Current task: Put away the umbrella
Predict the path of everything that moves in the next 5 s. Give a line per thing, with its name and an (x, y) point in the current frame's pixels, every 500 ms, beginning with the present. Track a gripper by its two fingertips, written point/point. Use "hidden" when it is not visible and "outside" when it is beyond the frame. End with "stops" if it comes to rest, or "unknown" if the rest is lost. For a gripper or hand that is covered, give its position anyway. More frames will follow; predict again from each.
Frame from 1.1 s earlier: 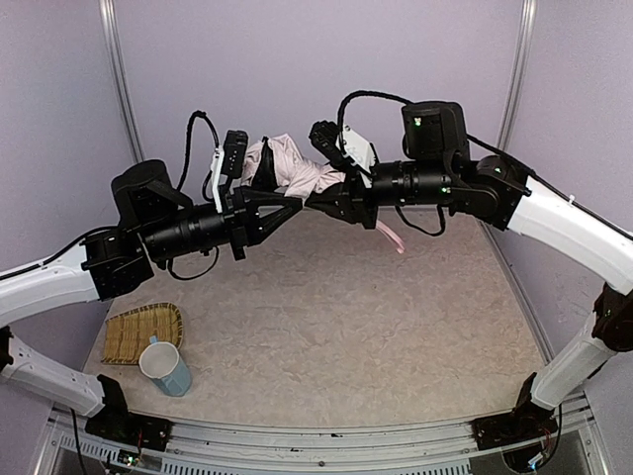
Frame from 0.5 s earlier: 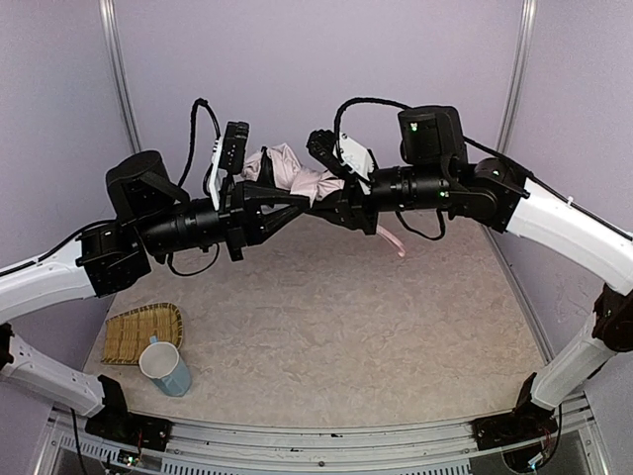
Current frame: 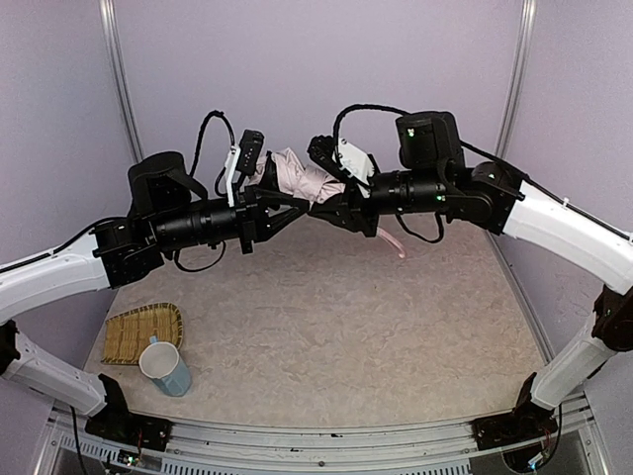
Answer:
folded pink and black umbrella: (309, 187) (306, 190) (302, 190) (294, 207) (289, 214) (279, 220) (279, 216) (284, 212) (298, 207) (395, 224) (424, 260)
robot's left gripper: (306, 203)/(306, 203) (301, 204)/(302, 204) (295, 201)/(302, 208) (251, 221)/(268, 247) (253, 205)/(267, 262) (282, 189)/(287, 242) (282, 184)/(291, 238) (290, 203)/(293, 217) (250, 175)/(270, 236) (217, 211)/(253, 227) (201, 213)/(238, 223)
robot's right gripper: (307, 210)/(313, 192) (304, 213)/(309, 195) (299, 212)/(305, 194) (293, 233)/(295, 211) (294, 238)/(294, 215) (280, 245)/(278, 222) (279, 242)/(277, 220) (280, 242)/(278, 221) (291, 235)/(293, 217) (402, 225)/(412, 221) (409, 239)/(443, 234)

